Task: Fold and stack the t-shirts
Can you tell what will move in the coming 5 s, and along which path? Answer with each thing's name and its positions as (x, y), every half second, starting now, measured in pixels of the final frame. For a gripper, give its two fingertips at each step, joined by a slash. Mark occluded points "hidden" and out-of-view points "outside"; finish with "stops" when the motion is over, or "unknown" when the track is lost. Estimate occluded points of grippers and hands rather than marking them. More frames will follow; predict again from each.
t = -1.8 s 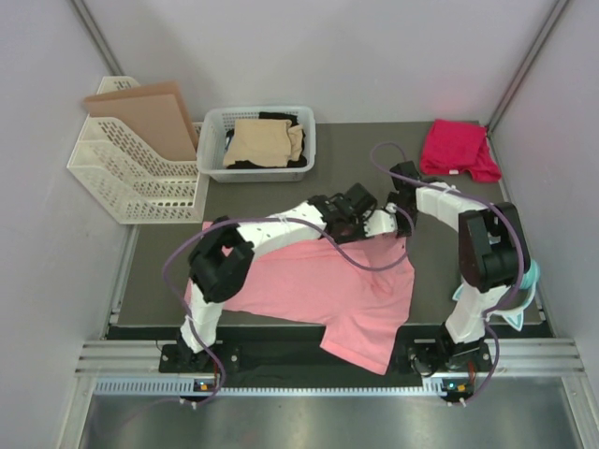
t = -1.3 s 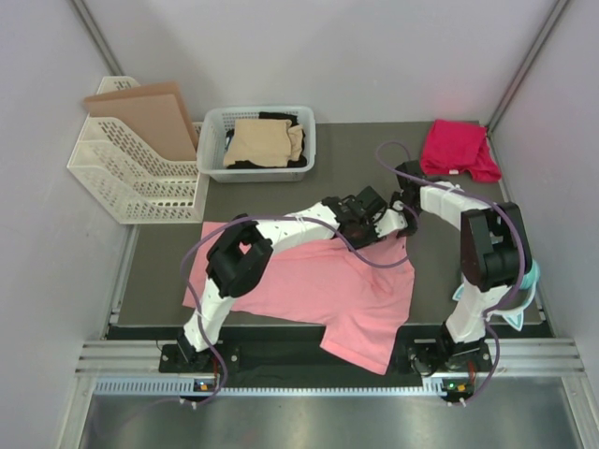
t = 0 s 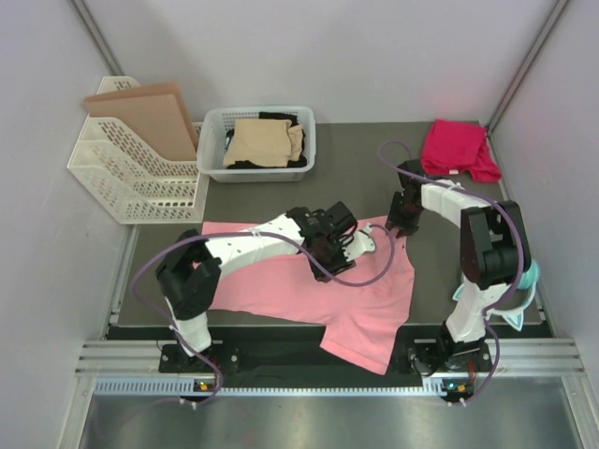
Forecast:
pink t-shirt: (318, 281) (321, 278) (334, 268) stops
robot's left gripper: (325, 272)/(328, 282) (273, 236)/(279, 244) (233, 233)/(240, 241) (221, 230)/(227, 235) (216, 225)/(224, 231) (218, 228)/(225, 232) (223, 230)/(223, 230) (221, 206)/(221, 206) (216, 210)/(217, 210) (200, 190)/(225, 203) (206, 253)/(225, 276)
robot's right gripper: (389, 233)/(398, 236) (394, 226)/(403, 230) (409, 211)/(418, 215) (401, 204)/(417, 208) (396, 231)/(409, 234) (396, 230)/(408, 232) (396, 230)/(408, 232) (397, 232)/(408, 235) (397, 232)/(409, 235) (397, 232)/(413, 235) (382, 231)/(406, 233)

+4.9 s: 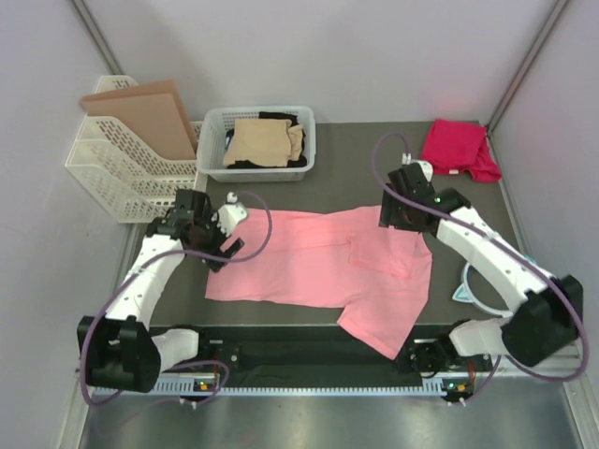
pink t-shirt: (332, 266) (332, 266) (332, 266) (332, 266) (332, 266) (332, 266) (332, 266) (332, 266) (332, 266) (328, 269) (320, 272)
robot's left gripper: (207, 240)/(227, 263) (205, 275)/(221, 299) (206, 277)/(223, 299) (205, 277)/(223, 299) (205, 277)/(223, 299) (204, 274)/(223, 296) (204, 273)/(222, 295) (204, 273)/(222, 295) (216, 288)/(216, 288) (209, 285)/(209, 285) (199, 296)/(201, 300)
robot's right gripper: (386, 222)/(410, 225) (363, 322)/(386, 315) (375, 359)/(395, 350) (374, 359)/(389, 352) (381, 347)/(393, 343) (378, 350)/(391, 346) (384, 351)/(384, 351) (384, 351)/(384, 351) (387, 351)/(387, 351) (397, 346)/(397, 346) (396, 337)/(396, 337)

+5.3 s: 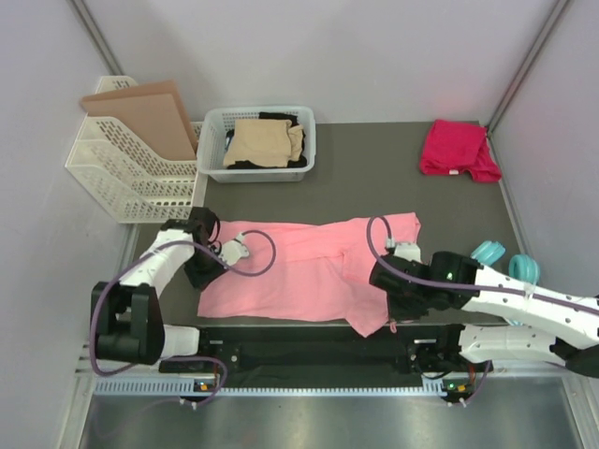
pink t-shirt: (315, 272) (315, 269) (315, 269) (315, 269) (316, 268) (319, 258) (322, 250) stops
robot's left gripper: (201, 288)/(203, 290) (197, 302)/(204, 315) (201, 305)/(208, 319) (203, 308)/(203, 308) (203, 292)/(203, 292) (202, 287)/(203, 287) (207, 253)/(207, 253) (207, 245)/(207, 245) (205, 239)/(206, 239) (203, 225)/(207, 234) (197, 205)/(213, 232)
robot's right gripper: (392, 316)/(392, 316) (396, 308)/(397, 308) (398, 310)/(398, 310) (397, 310)/(398, 310) (398, 310)/(398, 310) (399, 279)/(400, 279) (414, 254)/(414, 254) (403, 238)/(404, 238) (403, 229)/(403, 229) (400, 218)/(400, 218) (400, 217)/(400, 217)

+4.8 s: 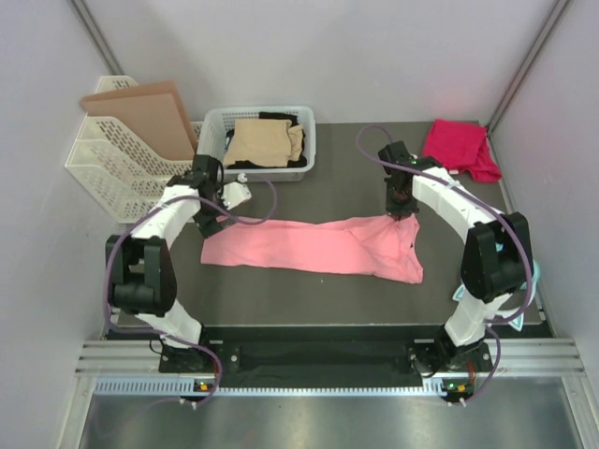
robot's left gripper: (195, 207)/(209, 234) (212, 239)/(225, 264) (200, 239)/(215, 263) (200, 206)/(217, 229) (206, 230)/(223, 251) (198, 242)/(218, 258) (202, 235)/(222, 244) (206, 235)/(225, 245) (205, 245)/(225, 259) (216, 243)/(234, 253) (220, 244)/(238, 252)
robot's right gripper: (399, 218)/(399, 218) (392, 214)/(407, 214) (397, 209)/(416, 212) (377, 257)/(391, 260) (379, 259)/(391, 262) (389, 259)/(400, 260) (395, 259)/(405, 261) (398, 261)/(407, 262) (399, 260)/(408, 262) stops

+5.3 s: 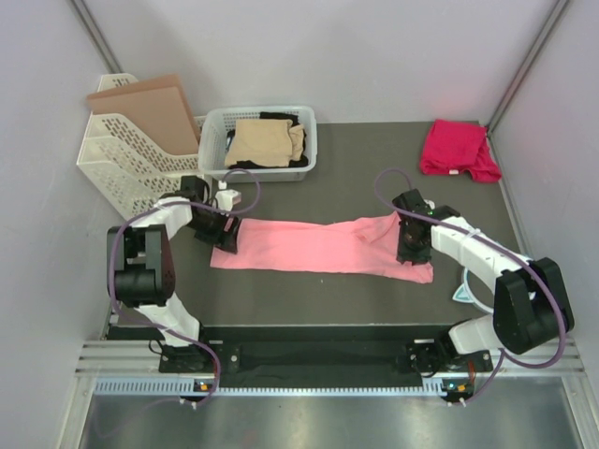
pink t-shirt: (325, 246) (324, 246) (318, 249) (327, 249) (339, 248) stops
robot's left gripper: (219, 245)/(236, 252) (226, 247)/(226, 247) (207, 251)/(207, 251) (248, 248)/(248, 248) (286, 244)/(286, 244) (303, 241)/(306, 244) (299, 253)/(316, 270) (242, 237)/(264, 246) (249, 249)/(268, 257) (258, 253)/(268, 256) (269, 257)/(269, 257)

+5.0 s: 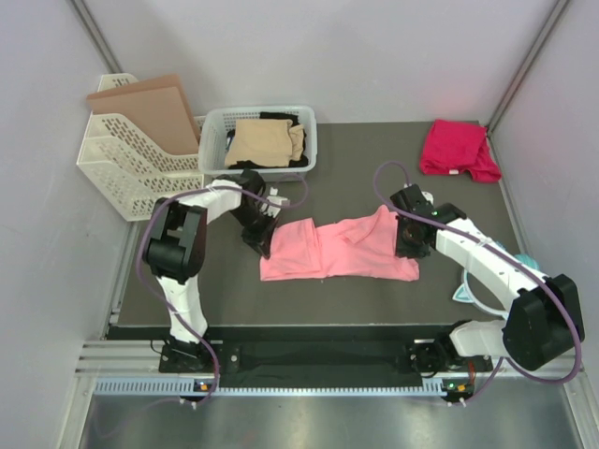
pink t-shirt: (342, 247) (291, 249) (298, 247) (314, 248) (317, 248) (322, 249) stops
robot's left gripper: (268, 257)/(268, 257) (217, 251)/(217, 251) (243, 231)/(243, 231) (287, 231)/(287, 231) (315, 243)/(315, 243) (337, 246)/(344, 253) (331, 231)/(348, 243) (281, 247)/(299, 252) (297, 248)/(312, 256) (293, 265)/(308, 273) (290, 265)/(305, 275)
robot's right gripper: (401, 255)/(407, 256) (400, 253)/(406, 253) (400, 251)/(406, 252) (400, 251)/(406, 251) (401, 251)/(407, 252) (401, 251)/(408, 252) (400, 252)/(409, 254) (362, 265)/(370, 266) (345, 244)/(352, 245) (347, 239)/(354, 239) (334, 266)/(341, 267)

